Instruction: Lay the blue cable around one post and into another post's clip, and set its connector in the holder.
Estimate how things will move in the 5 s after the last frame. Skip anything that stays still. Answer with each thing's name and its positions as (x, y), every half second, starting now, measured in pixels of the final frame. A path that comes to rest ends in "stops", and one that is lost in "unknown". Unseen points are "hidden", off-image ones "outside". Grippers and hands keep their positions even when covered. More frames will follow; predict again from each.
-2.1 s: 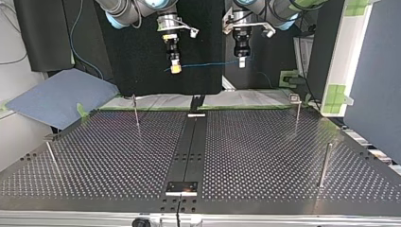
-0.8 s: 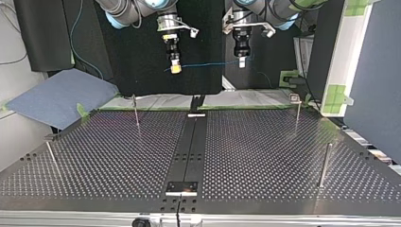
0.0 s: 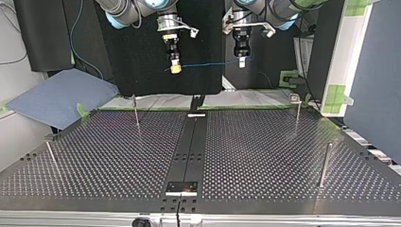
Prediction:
blue cable: (223, 63) (223, 63) (223, 63) (223, 63) (224, 62) (224, 60) (224, 60) (223, 60) (221, 65) (223, 76) (229, 88)
robot's left gripper: (241, 66) (241, 66) (241, 66) (241, 66) (242, 66) (242, 66) (242, 66) (240, 63) (238, 68) (237, 79) (250, 91)
robot's right gripper: (176, 69) (176, 69) (176, 69) (176, 69) (178, 65) (179, 62) (179, 62) (180, 61) (175, 66) (173, 83) (173, 96)

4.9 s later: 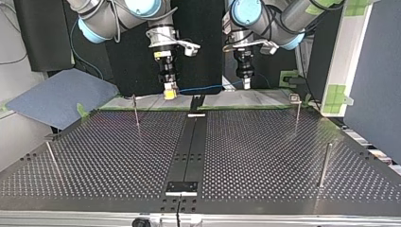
blue cable: (226, 85) (242, 101) (264, 113) (289, 120) (310, 132) (323, 148) (333, 163) (335, 167) (331, 166) (321, 164) (310, 162)
robot's left gripper: (247, 88) (264, 107) (292, 121) (333, 129) (349, 141) (365, 157) (378, 174) (384, 183) (371, 178) (358, 174) (342, 170)
robot's right gripper: (172, 94) (180, 107) (189, 117) (211, 121) (223, 128) (227, 137) (228, 154) (227, 159) (226, 156) (220, 151) (217, 144)

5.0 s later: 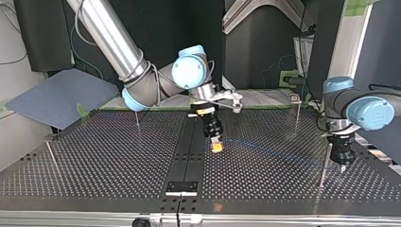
blue cable: (310, 162) (303, 164) (291, 165) (280, 162) (269, 158) (259, 154) (248, 151) (244, 136) (240, 125) (237, 120) (239, 118)
robot's left gripper: (342, 170) (338, 162) (335, 160) (331, 161) (330, 161) (329, 161) (328, 161) (327, 161) stops
robot's right gripper: (217, 144) (207, 135) (189, 131) (177, 125) (153, 119) (132, 113) (106, 101) (98, 86) (95, 65) (98, 47) (101, 46)

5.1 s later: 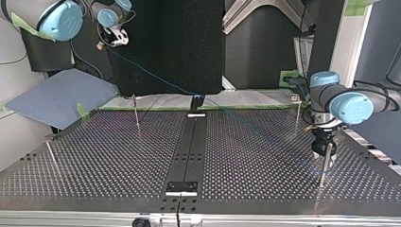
blue cable: (239, 117) (244, 117) (249, 115) (253, 116) (253, 117) (250, 115) (247, 114) (243, 115) stops
robot's left gripper: (324, 161) (324, 161) (317, 158) (315, 158) (314, 158) (313, 158) (312, 158) (310, 156) (310, 153) (317, 146) (312, 142)
robot's right gripper: (104, 46) (115, 43) (121, 50) (124, 58) (119, 67) (113, 76) (97, 82) (87, 87) (88, 87) stops

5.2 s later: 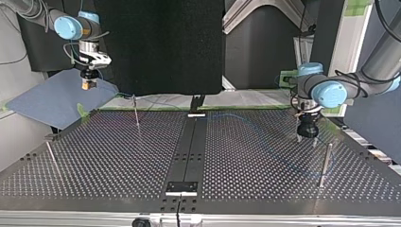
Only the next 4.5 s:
blue cable: (242, 119) (241, 121) (233, 127) (230, 124) (226, 120) (224, 117) (225, 116) (226, 114) stops
robot's left gripper: (308, 143) (308, 144) (310, 145) (309, 145) (305, 139) (301, 134) (316, 143) (324, 139) (338, 137) (338, 137)
robot's right gripper: (90, 85) (85, 77) (75, 66) (67, 57) (65, 55) (65, 56) stops

